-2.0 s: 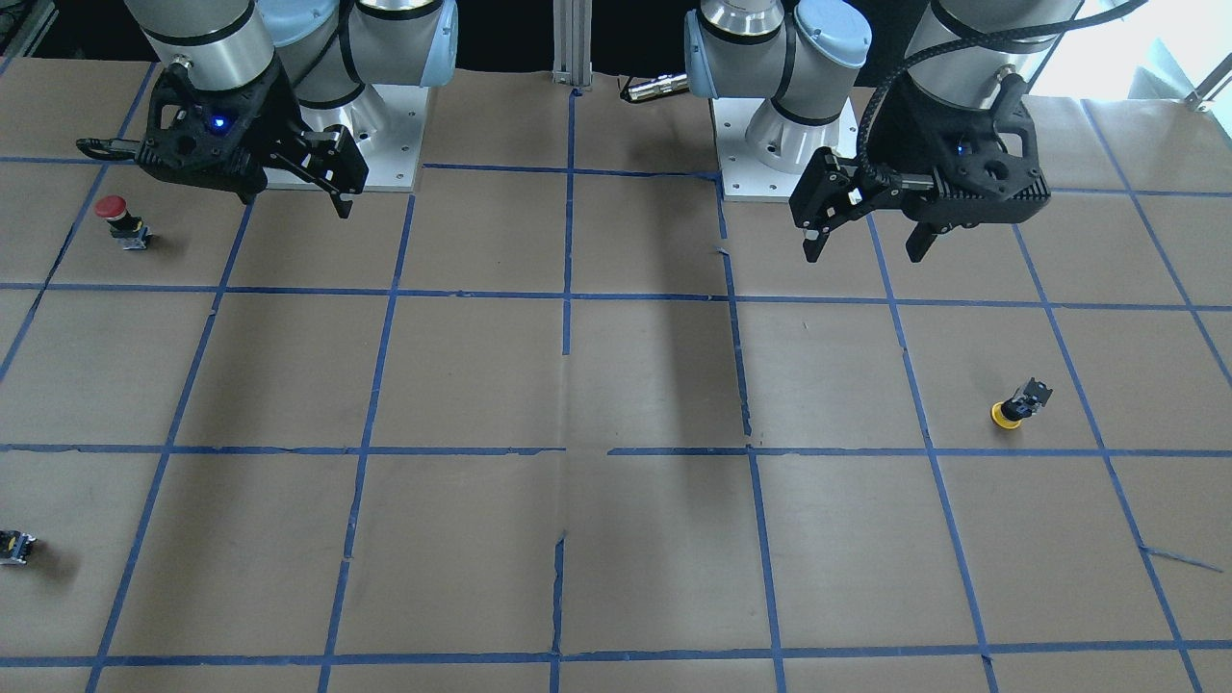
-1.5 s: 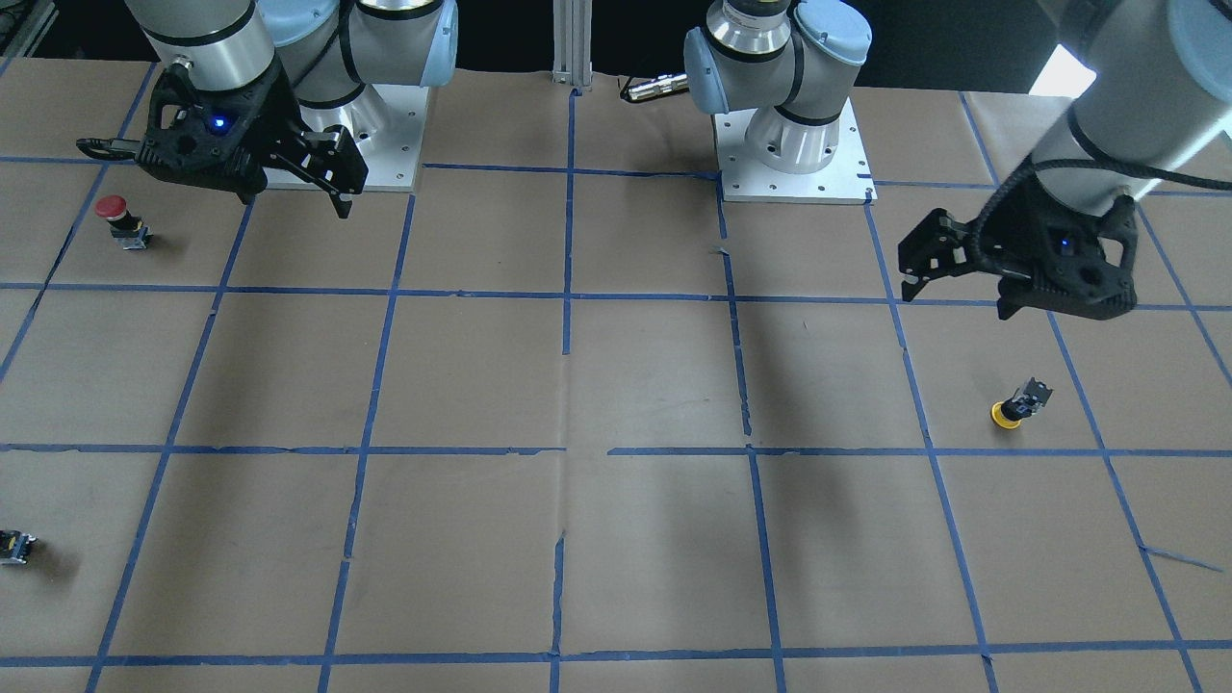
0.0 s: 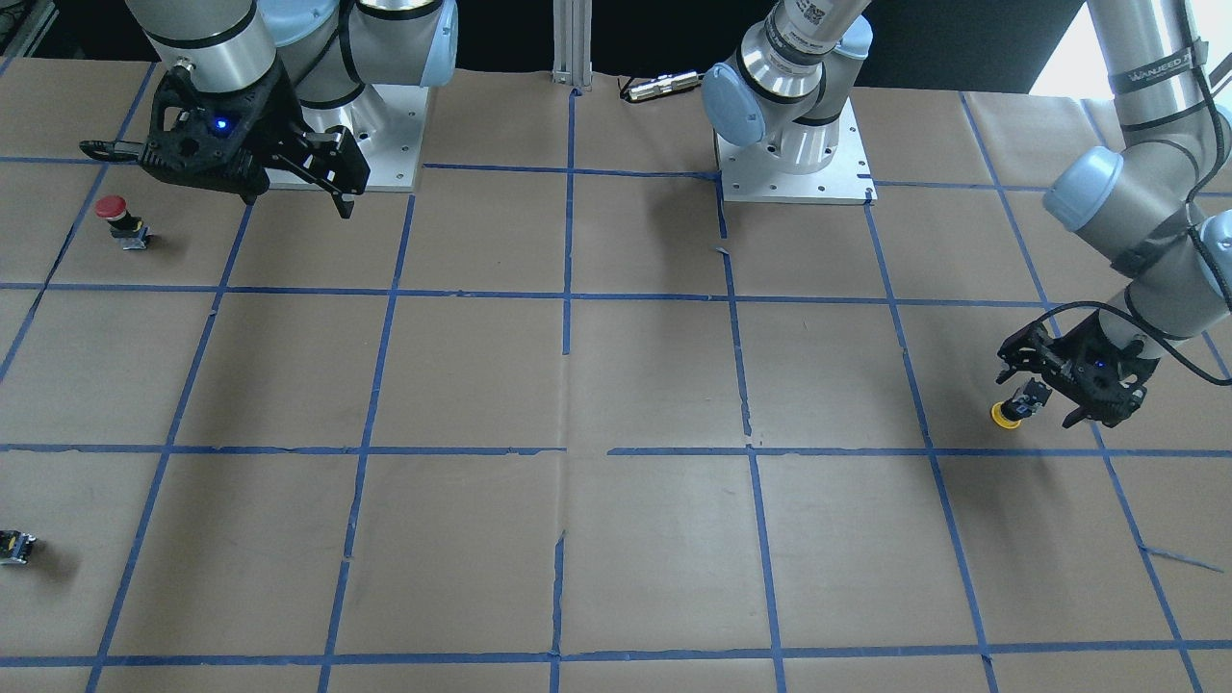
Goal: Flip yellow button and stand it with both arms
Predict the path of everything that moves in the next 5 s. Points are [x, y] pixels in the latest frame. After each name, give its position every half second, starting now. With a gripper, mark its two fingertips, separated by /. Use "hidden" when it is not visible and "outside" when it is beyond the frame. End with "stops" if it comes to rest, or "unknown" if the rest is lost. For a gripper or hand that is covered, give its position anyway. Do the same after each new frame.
yellow push button: [1020, 404] [1019, 402] [1017, 399] [921, 371] [788, 325] [697, 256] [605, 187] [540, 139] [539, 141] [537, 142] [507, 160]
robot's left gripper: [1061, 420]/[1000, 380] [1049, 420]/[994, 384] [1034, 408]/[1012, 394] [964, 386]/[943, 369] [775, 323]/[756, 305] [610, 218]/[595, 193] [553, 162]/[545, 132] stops
robot's right gripper: [345, 211]/[259, 199] [345, 211]/[258, 199] [346, 212]/[260, 200] [353, 214]/[268, 201] [405, 220]/[342, 198] [419, 223]/[390, 189] [442, 204]/[430, 162] [478, 177]/[471, 133] [509, 155]/[500, 111] [511, 158]/[504, 113] [518, 154]/[514, 131]

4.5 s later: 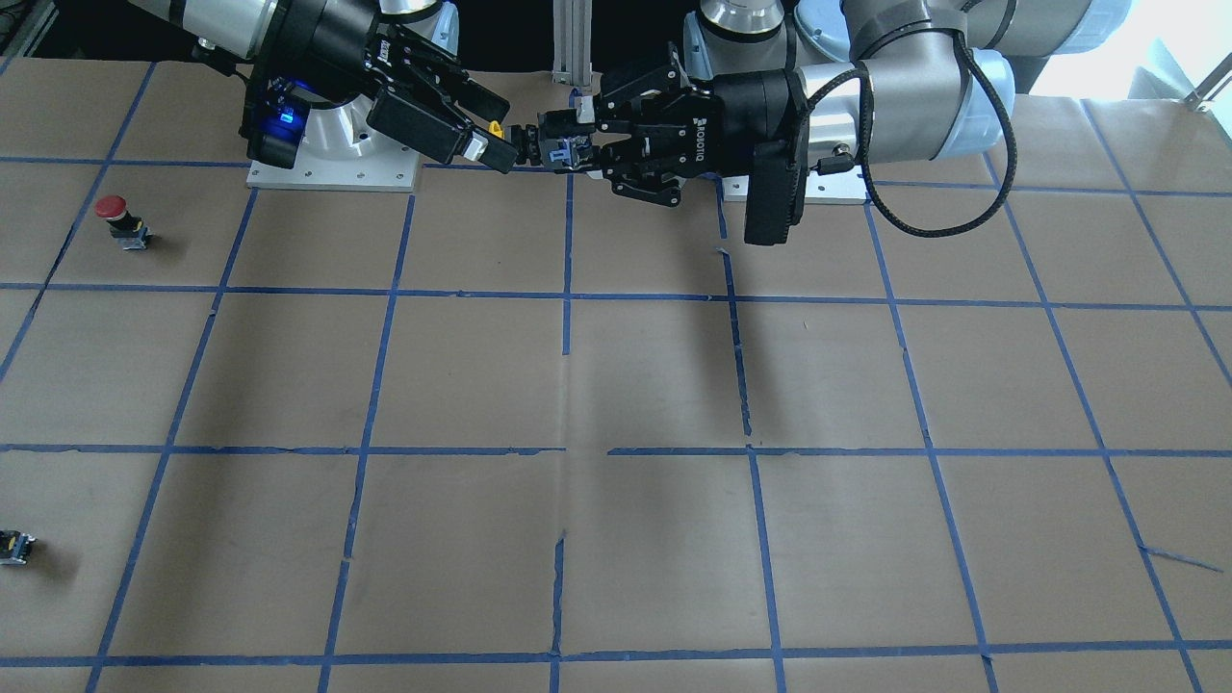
yellow push button: [537, 142] [506, 161] [475, 179] [435, 200] [298, 247] [161, 294] [74, 334] [59, 347] [65, 352] stops
robot's left gripper: [549, 159]/[542, 129] [549, 159]/[542, 128] [560, 171]/[546, 110] [634, 229]/[597, 158] [774, 289]/[705, 251] [891, 296]/[799, 279] [911, 303]/[815, 288] [920, 280]/[827, 274] [925, 253]/[832, 252] stops
robot's right gripper: [511, 158]/[504, 113] [518, 154]/[515, 131] [508, 158]/[505, 136] [411, 218]/[408, 197] [253, 266]/[235, 252] [142, 303]/[108, 295] [76, 340]/[38, 336] [61, 354]/[22, 349] [68, 361]/[31, 356] [69, 374]/[32, 367] [81, 366]/outside

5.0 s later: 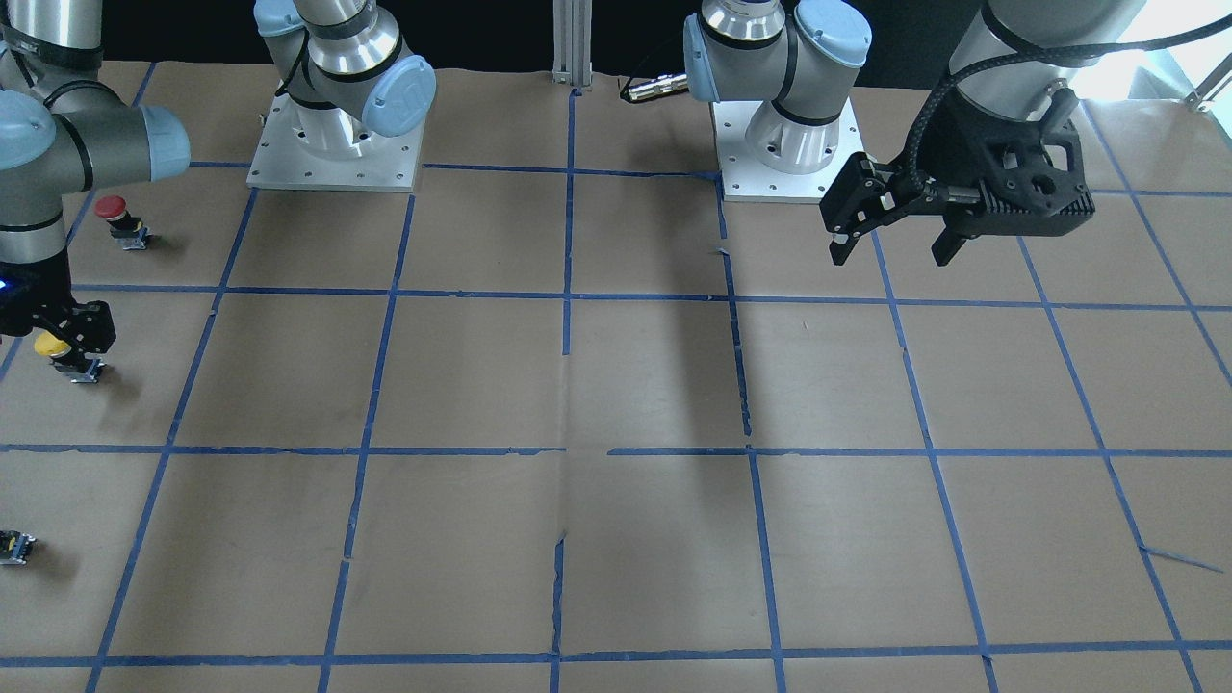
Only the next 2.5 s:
robot's right gripper: [81, 368]/[2, 351] [76, 339]/outside [64, 298]/outside [128, 215]/[45, 186] [294, 192]/[208, 169] [353, 174]/[268, 153]

